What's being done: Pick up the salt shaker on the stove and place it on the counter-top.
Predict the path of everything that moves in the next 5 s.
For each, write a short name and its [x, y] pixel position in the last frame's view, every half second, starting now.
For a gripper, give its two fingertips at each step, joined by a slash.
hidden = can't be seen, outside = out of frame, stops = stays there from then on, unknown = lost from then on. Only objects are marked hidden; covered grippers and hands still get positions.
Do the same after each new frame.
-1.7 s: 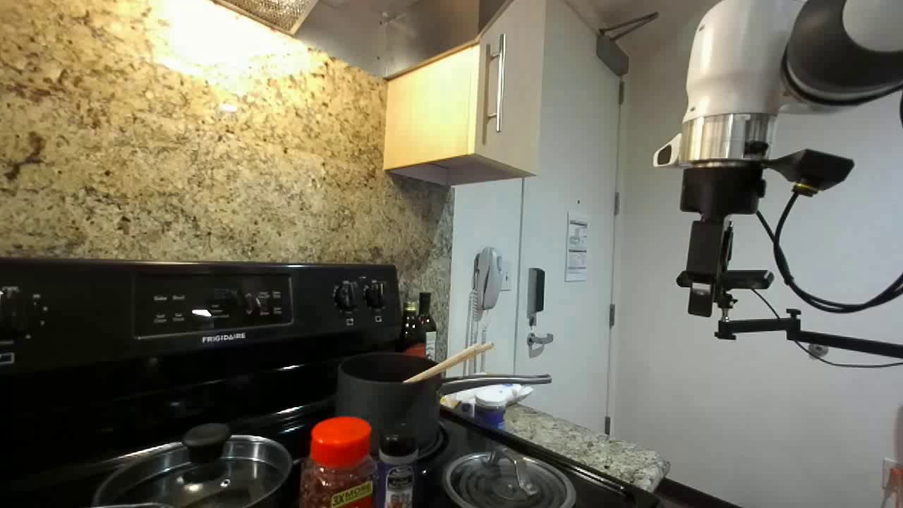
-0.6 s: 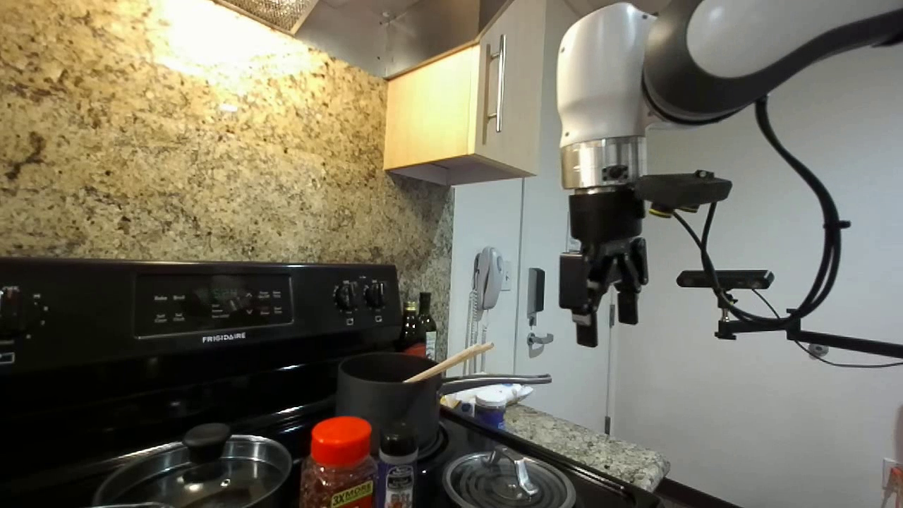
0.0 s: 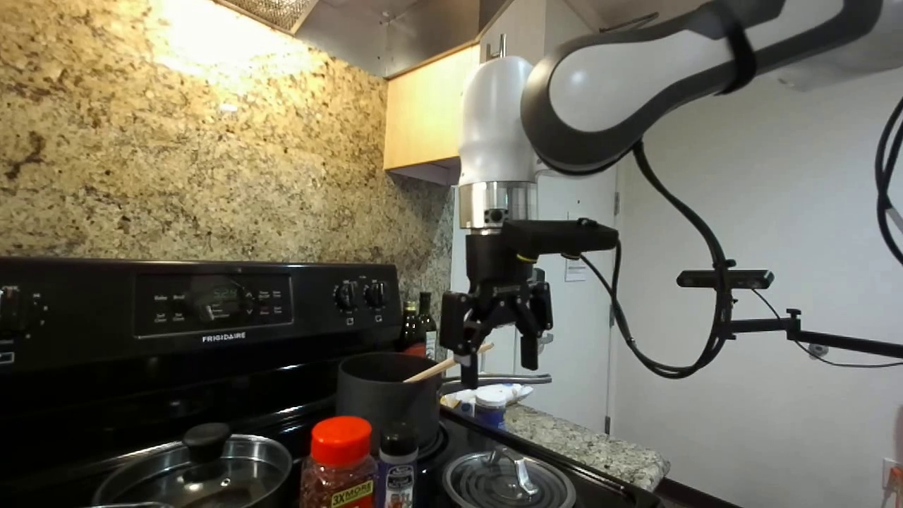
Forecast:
gripper: [530, 368]/[475, 386] [475, 392]/[414, 409] [451, 400]/[392, 416] [437, 403]/[379, 420] [441, 404]/[383, 423] [442, 401]/[386, 422] [421, 417]/[361, 433] [429, 434]/[366, 453] [429, 432]/[367, 449] [436, 432]/[377, 454] [422, 449]/[385, 466]

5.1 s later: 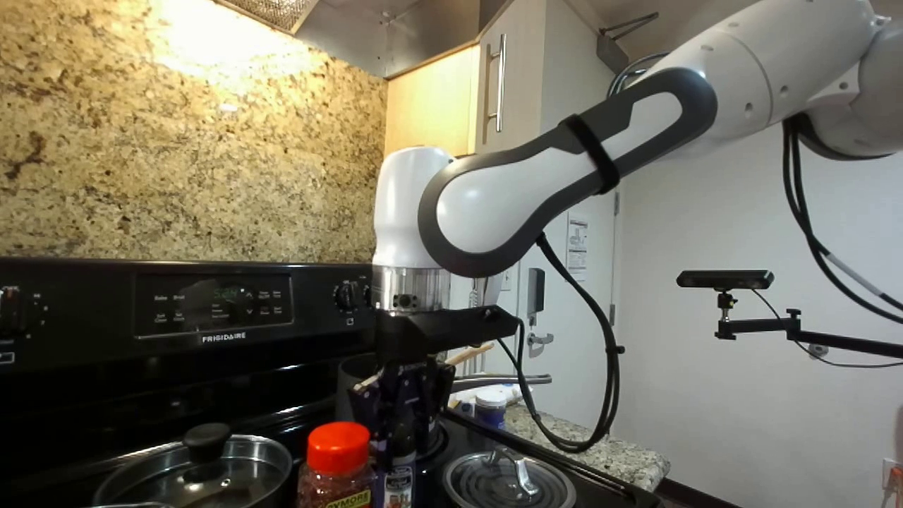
salt shaker with purple label and black cap: [395, 480] [406, 441] [418, 402] [485, 342] [520, 329] [539, 339] [560, 347] [581, 355] [581, 375] [583, 393] [578, 413]
gripper: [419, 452]/[387, 467] [418, 447]/[388, 462] [438, 375]/[410, 386] [507, 310]/[483, 313] [561, 315]/[539, 314] [571, 328]/[550, 326] [575, 332]/[555, 332] [597, 339]/[578, 340] [595, 362]/[577, 364] [597, 373]/[579, 376] [592, 401]/[574, 404]

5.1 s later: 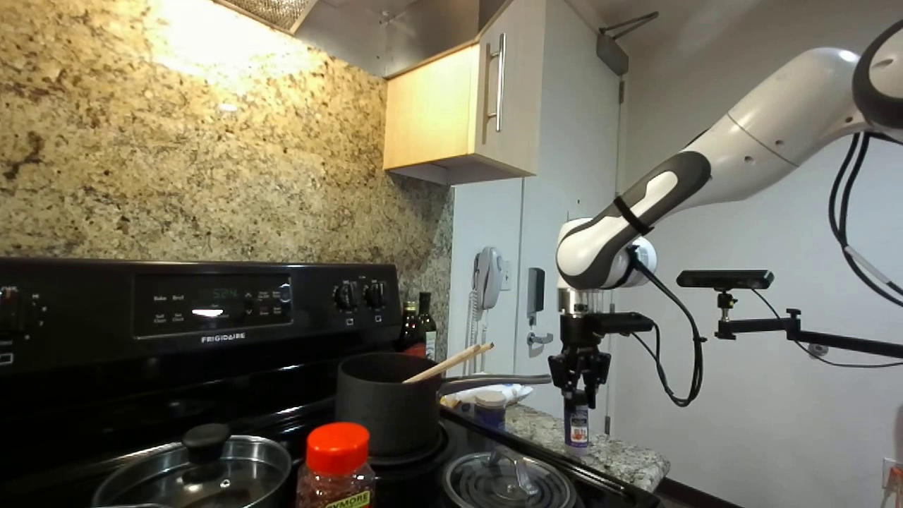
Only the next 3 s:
gripper: [590, 407]/[573, 411] [577, 408]/[561, 413] [580, 406]/[557, 413] [591, 386]/[562, 392] [601, 340]/[570, 338] [605, 332]/[576, 330] [606, 344]/[578, 346]

